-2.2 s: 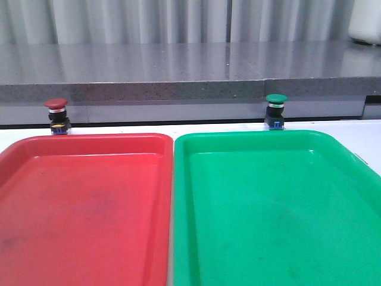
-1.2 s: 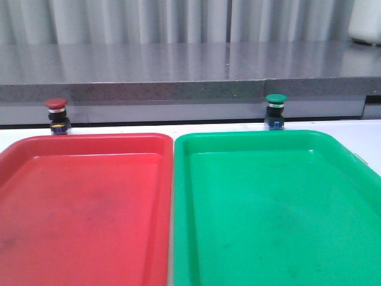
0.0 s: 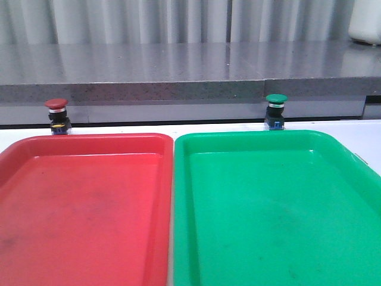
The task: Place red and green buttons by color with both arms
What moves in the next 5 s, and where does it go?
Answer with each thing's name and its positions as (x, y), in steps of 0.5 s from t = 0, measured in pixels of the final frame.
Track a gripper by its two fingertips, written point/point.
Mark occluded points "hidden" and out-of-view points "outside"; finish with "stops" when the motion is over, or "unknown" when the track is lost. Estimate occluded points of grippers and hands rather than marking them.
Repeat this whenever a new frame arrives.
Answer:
red push button: (58, 117) (58, 117) (58, 117) (58, 117) (58, 117) (54, 106) (44, 79) (42, 104) (45, 157) (46, 186) (46, 189)
robot's left gripper: outside outside outside outside (13, 98)/(50, 95) (32, 107)/(52, 105) (21, 69)/(38, 67) (5, 98)/(26, 96) (15, 159)/(36, 158) (9, 166)/(44, 163) outside/(12, 75)

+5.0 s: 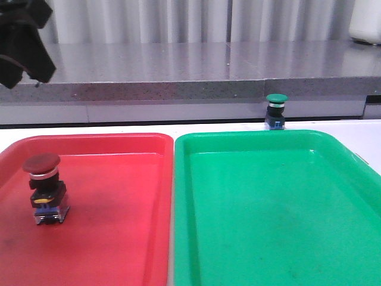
green push button: (276, 113) (276, 113) (276, 113) (276, 113) (276, 113) (276, 113) (276, 113) (276, 113) (275, 112) (278, 92) (291, 93)
robot's left gripper: outside/(6, 73) outside stops
robot's right gripper: outside outside outside outside outside outside (288, 71)/(326, 69) (258, 104)/(290, 103) (258, 110)/(279, 109) (262, 95)/(280, 94) (273, 61)/(296, 64)

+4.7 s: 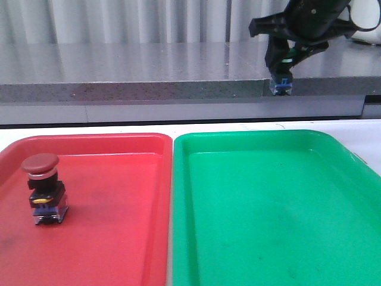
green push button: (282, 72) (297, 111) (286, 173) (287, 179) (288, 185) stops
robot's right gripper: (267, 64)/(287, 64) (281, 96)/(307, 100) (267, 165)/(294, 165) (263, 180)/(290, 179) (261, 123)/(307, 127) outside outside stops

